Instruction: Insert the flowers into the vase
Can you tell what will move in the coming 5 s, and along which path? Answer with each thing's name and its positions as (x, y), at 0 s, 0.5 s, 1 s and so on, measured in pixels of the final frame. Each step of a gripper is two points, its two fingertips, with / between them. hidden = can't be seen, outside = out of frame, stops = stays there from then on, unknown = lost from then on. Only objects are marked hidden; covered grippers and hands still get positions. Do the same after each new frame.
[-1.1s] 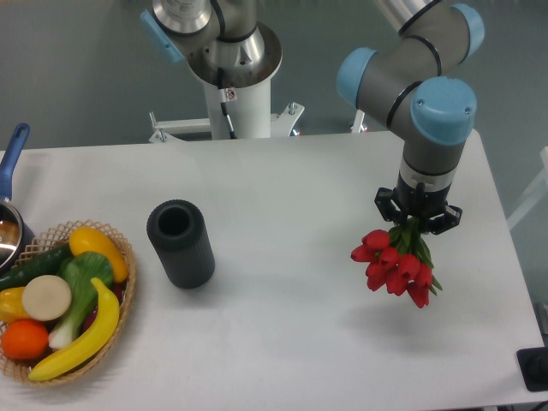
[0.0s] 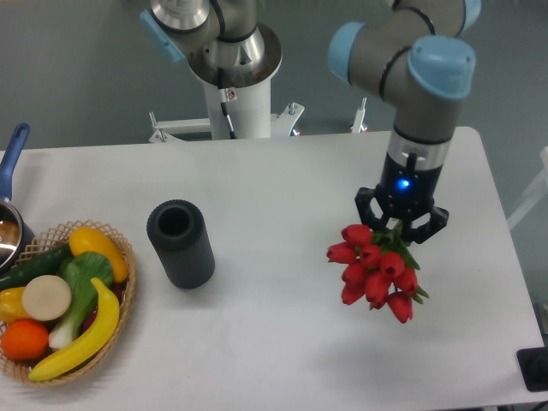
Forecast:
red tulip bouquet: (378, 269) (303, 279) (223, 241) (171, 178) (157, 135) (150, 133) (152, 151) (161, 176) (164, 193) (166, 207) (169, 207)
gripper: (391, 248)/(391, 248) (309, 280)/(309, 280) (225, 270)/(225, 270) (172, 205)/(169, 202) (152, 172)/(147, 166) (148, 172)/(143, 165) (152, 186)/(146, 179) (160, 210)/(154, 202) (165, 222)/(157, 210) (181, 237)/(158, 206) (189, 236)/(157, 193)

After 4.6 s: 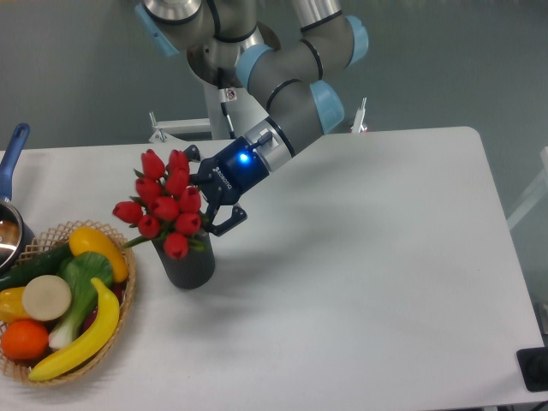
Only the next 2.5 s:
gripper: (185, 238)/(157, 201) (188, 234)/(156, 192) (202, 225)/(168, 184) (230, 220)/(192, 183) (304, 220)/(259, 193) (404, 228)/(357, 211)

